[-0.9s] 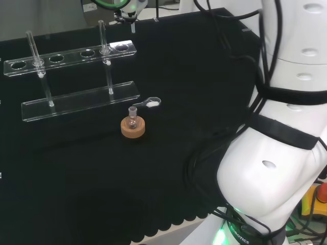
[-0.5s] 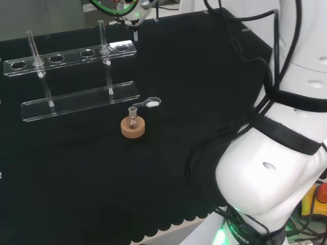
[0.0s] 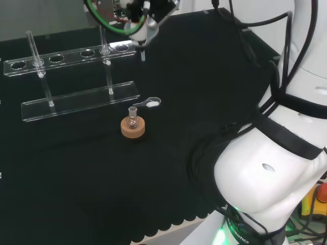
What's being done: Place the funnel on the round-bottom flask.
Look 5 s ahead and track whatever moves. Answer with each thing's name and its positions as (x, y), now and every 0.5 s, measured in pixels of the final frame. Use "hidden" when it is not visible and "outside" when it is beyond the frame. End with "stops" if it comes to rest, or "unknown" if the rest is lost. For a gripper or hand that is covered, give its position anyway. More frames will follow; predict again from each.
translucent plastic funnel: (142, 35) (143, 50) (142, 61) (134, 78) (132, 82) (130, 85) (130, 85) (130, 87) (129, 88) (131, 89) (132, 91)
robot's hand: (138, 34) (139, 49) (138, 59) (130, 77) (127, 80) (125, 83) (125, 83) (125, 84) (125, 87) (127, 87) (128, 90)

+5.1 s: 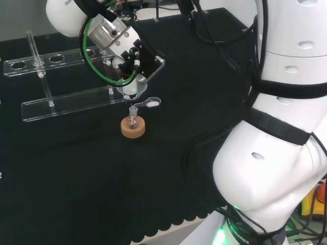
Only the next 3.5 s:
translucent plastic funnel: (132, 91) (132, 93) (132, 94) (132, 95) (133, 96) (138, 101) stops
robot's hand: (128, 90) (128, 92) (127, 93) (128, 94) (129, 95) (128, 91) (119, 89) (130, 77)

